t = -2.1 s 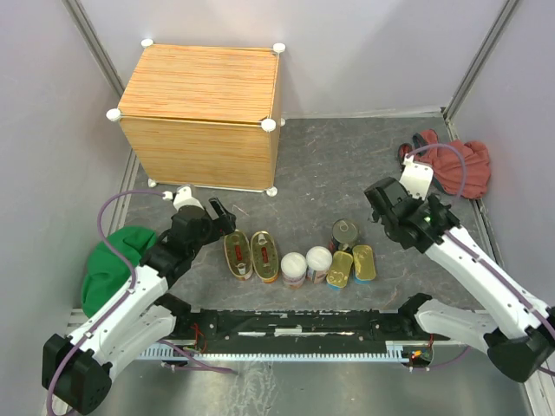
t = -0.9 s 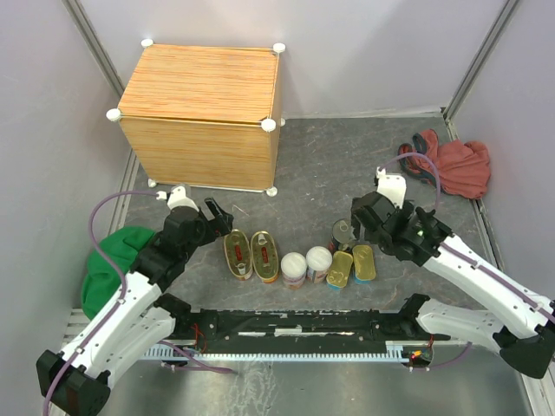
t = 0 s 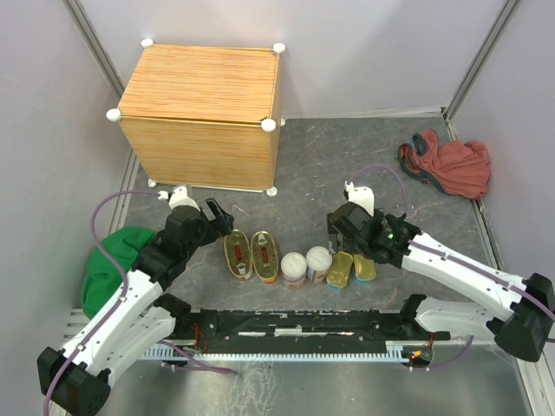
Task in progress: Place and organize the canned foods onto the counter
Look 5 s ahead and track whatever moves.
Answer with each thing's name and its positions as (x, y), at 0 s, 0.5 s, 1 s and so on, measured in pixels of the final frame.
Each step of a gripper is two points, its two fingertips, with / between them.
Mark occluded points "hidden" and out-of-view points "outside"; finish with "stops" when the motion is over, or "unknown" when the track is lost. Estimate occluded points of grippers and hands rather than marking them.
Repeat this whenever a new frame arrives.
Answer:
dark round can with metal lid: (344, 236) hidden hidden hidden hidden hidden hidden (332, 214) stops
robot's left gripper: (206, 228)/(231, 218) (206, 228)/(231, 218) (206, 228)/(231, 218) (205, 228)/(231, 217) (205, 228)/(230, 218) (200, 230)/(226, 220) (201, 231)/(226, 220) (212, 227)/(238, 221) (223, 225)/(248, 223) (234, 228)/(259, 231) (259, 237)/(283, 249)
robot's right gripper: (335, 242)/(366, 239) (332, 242)/(363, 238) (334, 237)/(363, 235) (333, 238)/(358, 235) (335, 238)/(359, 233) (336, 237)/(359, 229) (325, 216)/(349, 208) (325, 210)/(348, 205) (322, 210)/(348, 207) (322, 202)/(351, 199) (330, 203)/(361, 198)

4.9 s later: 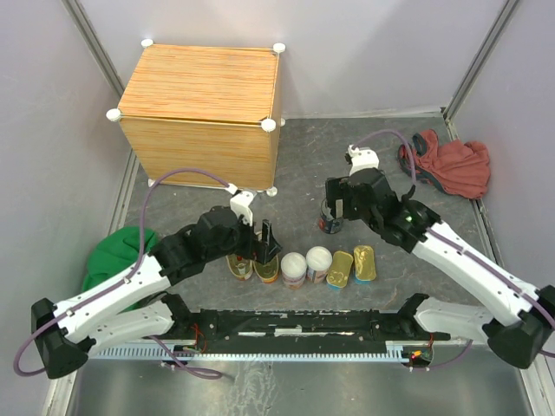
tall can with white lid: (294, 270) (294, 270) (294, 270) (294, 270) (294, 270) (290, 269) (282, 265) (278, 259) (274, 236) hidden hidden
robot's left gripper: (257, 236)/(281, 247) (278, 252)/(300, 273) (278, 256)/(300, 278) (283, 255)/(305, 276) (283, 255)/(305, 276) (283, 255)/(301, 270) (273, 252)/(291, 267) (269, 244)/(289, 258) (265, 226)/(287, 239) (234, 165)/(263, 168) (199, 118)/(230, 115)
robot's right gripper: (329, 203)/(360, 197) (346, 219)/(377, 214) (352, 226)/(383, 222) (353, 227)/(384, 224) (353, 228)/(384, 224) (353, 228)/(384, 225) (350, 229)/(380, 226) (347, 227)/(376, 224) (345, 229)/(374, 225) (338, 222)/(367, 218) (296, 169)/(325, 166)

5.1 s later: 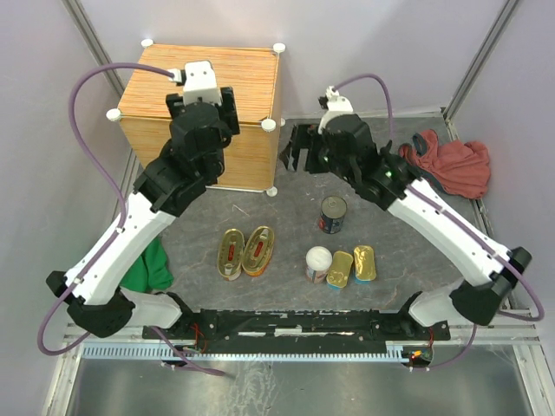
tall can with white lid: hidden hidden hidden (173, 92) (172, 91) (170, 90) (169, 90) (167, 90) (168, 90) (172, 88) (193, 76)
wooden box counter: (201, 118) (201, 118) (201, 118) (201, 118) (201, 118) (201, 118) (202, 118) (208, 122) (233, 128) (256, 133) (265, 138)
robot's left gripper: (193, 108)/(224, 104) (158, 88)/(188, 81) (149, 86)/(178, 78) (150, 83)/(179, 75) (146, 83)/(175, 74) (145, 81)/(174, 72) (144, 81)/(172, 72) (140, 81)/(169, 71) (138, 80)/(167, 71) (144, 79)/(173, 71) (168, 63)/(196, 57)
robot's right gripper: (283, 153)/(312, 152) (266, 119)/(290, 126) (258, 118)/(280, 126) (257, 117)/(275, 126) (261, 117)/(269, 122) (268, 117)/(268, 117) (273, 116)/(273, 116) (283, 117)/(283, 117) (306, 124)/(306, 124) (336, 134)/(336, 134) (345, 141)/(345, 141)

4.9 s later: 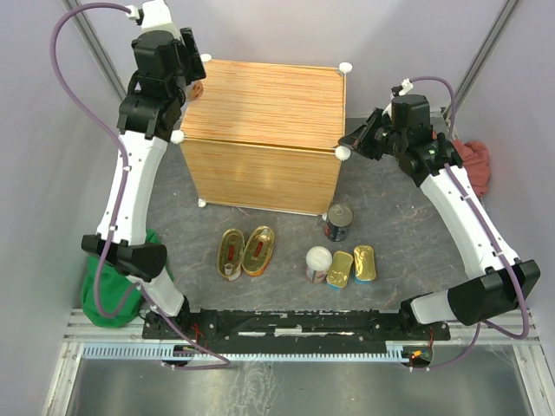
tall can with white lid: (190, 76) (217, 71) (219, 67) (219, 65) (213, 63) stops
robot's left gripper: (165, 63)/(193, 57) (197, 59)/(223, 55) (204, 57)/(230, 55) (206, 53)/(231, 51) (196, 51)/(222, 49) (193, 45)/(226, 42) (191, 47)/(224, 42) (177, 38)/(213, 30) (208, 91)/(246, 84) (255, 160)/(293, 166) (280, 216)/(311, 235)
robot's right gripper: (345, 141)/(345, 141) (342, 135)/(355, 144) (346, 132)/(362, 141) (353, 143)/(369, 152) (358, 149)/(374, 156) (358, 151)/(374, 159) (358, 152)/(375, 160) (359, 156)/(377, 163) (367, 173)/(385, 179) (369, 209)/(388, 214) (370, 225)/(390, 230)

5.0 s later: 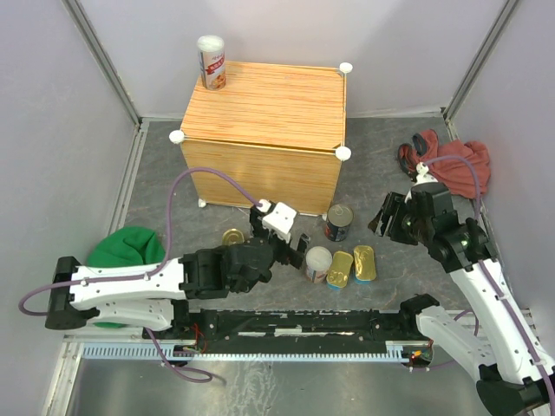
tall can with white lid: (318, 264) (318, 264) (318, 264) (318, 264) (318, 264) (315, 262) (306, 256) (297, 228) hidden hidden hidden
robot's left gripper: (281, 217)/(311, 236) (300, 246)/(326, 269) (304, 252)/(329, 274) (307, 250)/(332, 270) (307, 243)/(332, 261) (311, 243)/(330, 257) (302, 239)/(321, 253) (291, 216)/(315, 229) (270, 159)/(302, 168) (220, 98)/(253, 98) (197, 80)/(226, 78)
robot's right gripper: (370, 225)/(390, 230) (371, 228)/(390, 233) (370, 229)/(390, 234) (369, 229)/(389, 234) (367, 228)/(387, 233) (368, 228)/(388, 233) (367, 226)/(386, 231) (365, 224)/(384, 229) (365, 224)/(384, 229) (360, 220)/(378, 225) (355, 212)/(373, 217)

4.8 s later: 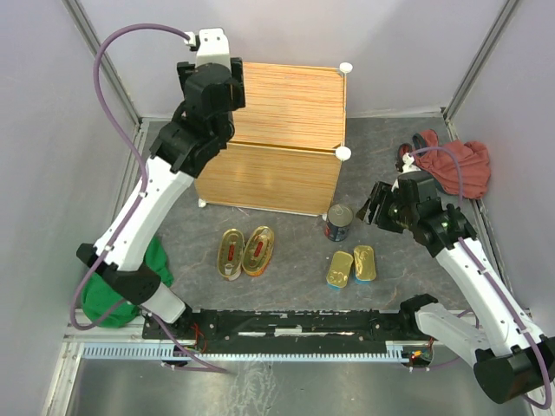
robot's left gripper: (199, 84)/(230, 81) (190, 79)/(219, 76) (185, 78)/(213, 75) (190, 81)/(217, 78) (186, 82)/(217, 76) (181, 80)/(215, 74) (178, 78)/(214, 71) (174, 73)/(211, 65) (169, 70)/(208, 59) (203, 124)/(242, 119) (207, 146)/(246, 142)
robot's right gripper: (357, 215)/(375, 220) (355, 211)/(372, 216) (355, 211)/(372, 216) (356, 215)/(374, 220) (358, 217)/(375, 222) (359, 220)/(377, 225) (358, 222)/(379, 227) (354, 223)/(380, 228) (346, 225)/(375, 227) (338, 216)/(367, 215) (329, 214)/(356, 212)

